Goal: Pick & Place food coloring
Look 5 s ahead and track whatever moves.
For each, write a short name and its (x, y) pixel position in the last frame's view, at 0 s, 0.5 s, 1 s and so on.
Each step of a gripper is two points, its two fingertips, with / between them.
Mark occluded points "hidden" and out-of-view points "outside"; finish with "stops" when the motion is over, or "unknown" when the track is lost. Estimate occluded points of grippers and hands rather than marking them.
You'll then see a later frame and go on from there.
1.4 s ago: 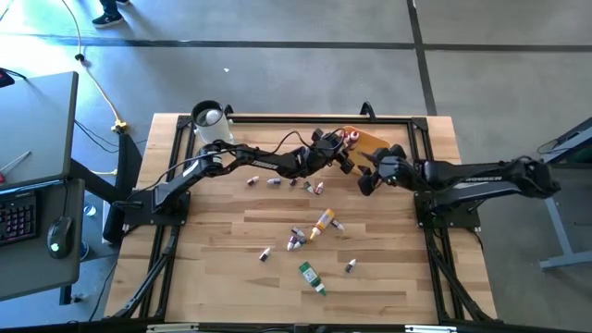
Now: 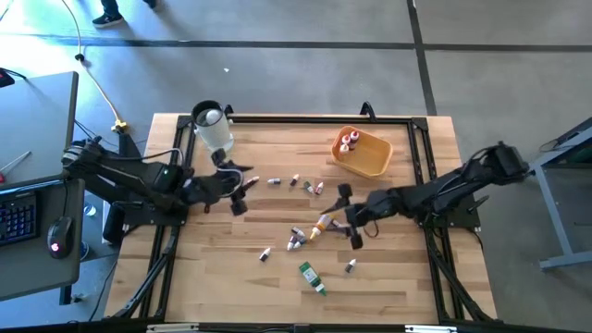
large yellow food coloring bottle: (322, 223) hidden hidden hidden hidden hidden hidden hidden (360, 150) (352, 147) (352, 146)
robot's right gripper: (323, 228)/(320, 215) (317, 241)/(313, 230) (322, 235)/(318, 227) (329, 233)/(323, 225) (332, 226)/(325, 218) (330, 223)/(326, 218) (317, 195)/(315, 188) (340, 149)/(344, 144) (355, 144)/(360, 141) (347, 143)/(352, 140) (341, 142)/(348, 137)

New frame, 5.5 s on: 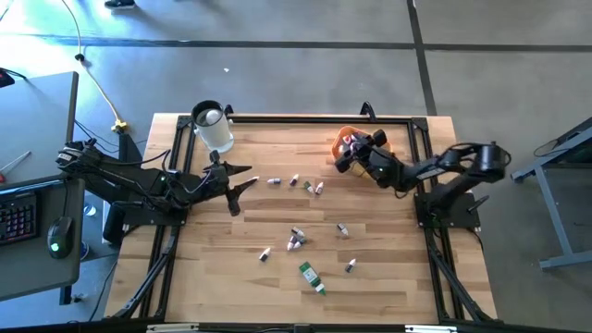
robot's left gripper: (252, 167)/(257, 178) (252, 167)/(257, 178) (254, 169)/(258, 180) (256, 174)/(259, 186) (256, 175)/(259, 186) (257, 178)/(260, 189) (259, 180)/(262, 190) (267, 190)/(271, 199) (277, 199)/(281, 207) stops
robot's right gripper: (340, 138)/(348, 132) (330, 197)/(333, 187) (322, 264)/(318, 256) (313, 275)/(308, 268) (322, 285)/(318, 281) (324, 285)/(315, 279) (328, 282)/(318, 282) (327, 279)/(318, 282) (323, 271)/(314, 275) (325, 280)/(317, 286) (325, 282)/(317, 289)

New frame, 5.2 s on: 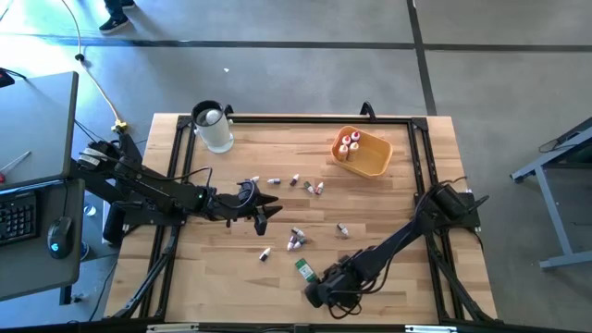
large green food coloring bottle: (309, 274) (307, 271) (307, 271) (308, 265) (309, 259) (330, 217) (360, 172) (361, 162) (357, 160) (352, 157) (346, 154)
robot's left gripper: (279, 199)/(283, 207) (279, 199)/(283, 207) (279, 199)/(283, 207) (279, 199)/(283, 207) (279, 199)/(283, 207) (280, 194)/(284, 202) (281, 190)/(285, 197) (281, 189)/(285, 197) (281, 185)/(285, 193) stops
robot's right gripper: (322, 281)/(315, 287) (317, 276)/(309, 281) (319, 279)/(312, 284) (319, 281)/(314, 284) (315, 277)/(310, 278) (329, 234)/(325, 229) (364, 169)/(366, 162) (363, 151)/(367, 147) (358, 151)/(362, 147) (352, 154)/(355, 150) (340, 152)/(344, 148)

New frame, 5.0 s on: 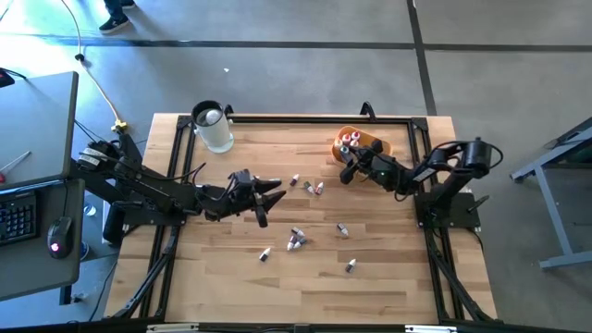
robot's left gripper: (282, 183)/(286, 191) (284, 187)/(287, 196) (284, 187)/(287, 196) (284, 189)/(287, 198) (287, 194)/(291, 203) (290, 203)/(293, 212) (292, 213)/(292, 223) stops
robot's right gripper: (340, 152)/(344, 148) (338, 153)/(344, 147) (336, 172)/(338, 163) (345, 221)/(345, 212) (337, 230)/(338, 221) (336, 226)/(337, 221) (325, 223)/(327, 214) (343, 225)/(348, 217) (343, 226)/(349, 219) (340, 232)/(345, 225) (341, 229)/(343, 224)

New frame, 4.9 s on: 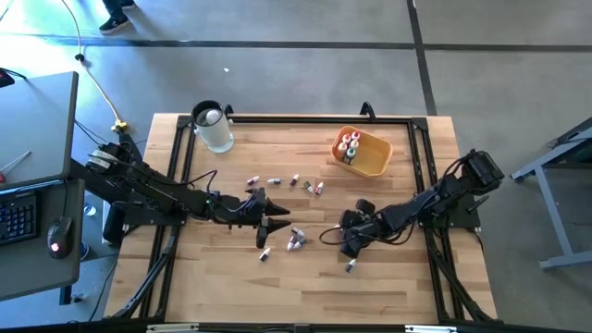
small purple dropper bottle: (340, 228) (344, 198) (368, 153) hidden (372, 155) stops
small dark red dropper bottle: (253, 180) (253, 180) (253, 180) (253, 180) (253, 180) hidden hidden hidden (314, 166) (352, 161) hidden
robot's left gripper: (291, 213)/(292, 222) (291, 212)/(292, 222) (291, 212)/(292, 222) (289, 219)/(290, 228) (272, 196)/(277, 205) (251, 175)/(256, 182) (246, 177)/(252, 183) (254, 178)/(257, 181) (301, 166)/(303, 168) (355, 164)/(357, 166) (359, 153)/(363, 158)
robot's right gripper: (341, 231)/(344, 225) (342, 199)/(344, 196) (367, 157)/(370, 154) (355, 164)/(360, 158) (337, 196)/(339, 190) (337, 216)/(338, 209) (341, 227)/(342, 220) (356, 231)/(356, 227) (379, 232)/(379, 231) stops

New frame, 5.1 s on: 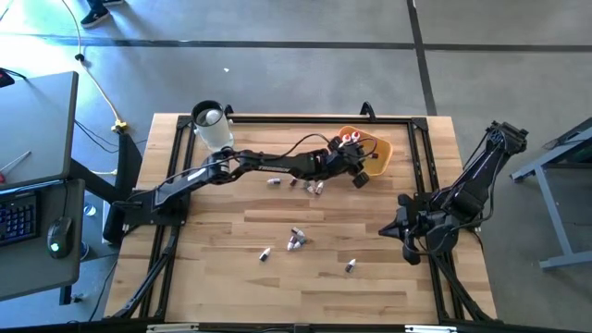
small black dropper bottle: (351, 265) (351, 265) (351, 265) (351, 265) hidden hidden hidden hidden hidden hidden (376, 165)
robot's left gripper: (360, 153)/(364, 159) (343, 151)/(346, 159) (275, 159)/(279, 168) (259, 205)/(265, 214) (264, 209)/(269, 217) (264, 208)/(269, 216) (264, 208)/(270, 216) (266, 209)/(271, 217) (267, 219)/(271, 227) (261, 244)/(267, 251) (260, 251)/(265, 257)
robot's right gripper: (380, 233)/(380, 233) (373, 220)/(373, 219) (342, 250)/(342, 247) (352, 278)/(346, 270) (354, 271)/(349, 263) (347, 267)/(346, 264) (355, 191)/(355, 188) (368, 161)/(370, 157) (360, 162)/(363, 155) (334, 184)/(336, 177) (334, 189)/(336, 181)

